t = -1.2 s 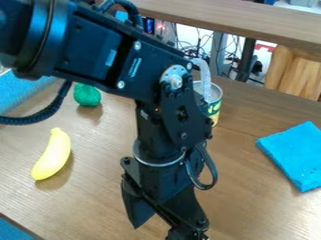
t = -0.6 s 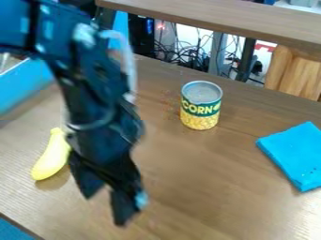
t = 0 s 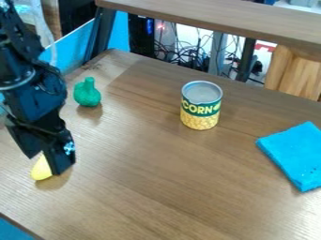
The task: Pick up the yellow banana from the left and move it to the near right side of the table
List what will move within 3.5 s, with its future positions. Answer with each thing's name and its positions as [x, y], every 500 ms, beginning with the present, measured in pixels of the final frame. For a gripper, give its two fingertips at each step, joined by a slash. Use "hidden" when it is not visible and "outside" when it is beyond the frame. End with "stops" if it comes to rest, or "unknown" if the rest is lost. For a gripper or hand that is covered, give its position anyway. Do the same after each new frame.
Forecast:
yellow banana: [53, 156] [53, 156] [50, 156] [48, 158] [94, 139] [158, 135] hidden hidden
black robot gripper: [30, 158]/[57, 175] [29, 149]/[55, 163] [36, 156]/[59, 167] [37, 161]/[59, 173] [80, 143]/[102, 158] [143, 140]/[163, 158] outside outside

